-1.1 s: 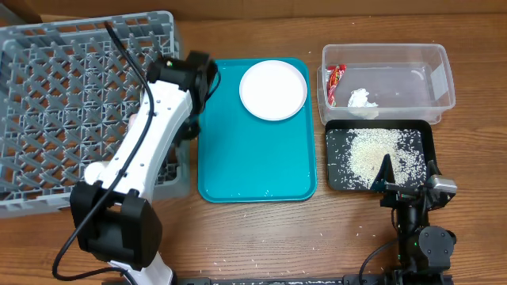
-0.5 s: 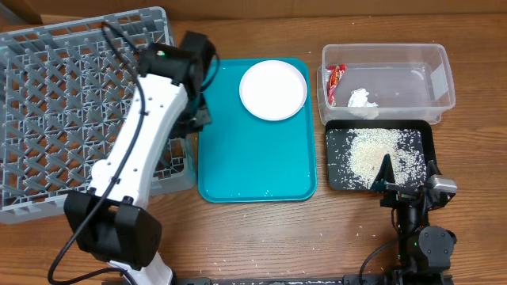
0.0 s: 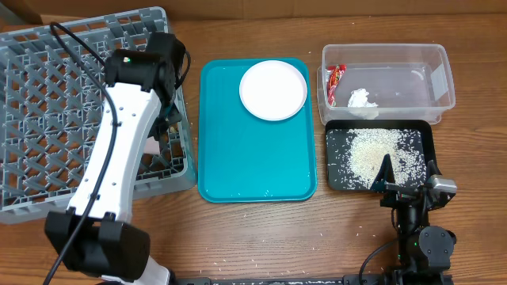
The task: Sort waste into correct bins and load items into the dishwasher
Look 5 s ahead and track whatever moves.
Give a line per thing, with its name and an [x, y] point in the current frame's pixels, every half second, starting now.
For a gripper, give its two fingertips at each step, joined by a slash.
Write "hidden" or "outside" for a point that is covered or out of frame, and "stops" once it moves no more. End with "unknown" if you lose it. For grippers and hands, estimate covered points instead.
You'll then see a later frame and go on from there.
pale pink plate: [273, 90] [273, 90] [273, 90] [273, 90] [273, 90] [273, 90] [273, 90] [273, 90] [270, 95] [233, 77] [134, 72]
white cup: hidden hidden hidden [116, 169] [104, 175] [99, 177] stops
pink bowl: [146, 131] hidden hidden [147, 128] [141, 135] hidden hidden [136, 142] [136, 142] hidden [136, 142]
greyish white bowl: hidden [160, 84] [160, 85] [159, 87] [160, 93] hidden hidden [158, 101] [158, 101] hidden [158, 101]
robot's left gripper: [145, 131]/[145, 131] [161, 157]/[161, 157] [169, 142]/[195, 134] [184, 157]/[188, 156] [176, 177]/[176, 177] [153, 152]/[181, 146] [182, 96]/[216, 90] [229, 92]/[251, 89] [237, 113]/[239, 112] [198, 67]/[199, 67] [74, 57]/[74, 57]

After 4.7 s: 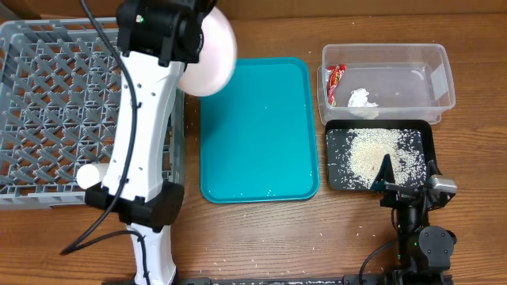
pale pink plate: [203, 51] [89, 85] [98, 92] [109, 101] [120, 99] [107, 102] stops
robot's left gripper: [155, 46]/[155, 46] [36, 78]/[36, 78] [54, 76]/[54, 76] [60, 84]/[90, 89] [73, 98]/[139, 98] [125, 140]/[181, 147] [127, 149]/[181, 158] [144, 169]/[188, 173] [146, 167]/[188, 169] stops

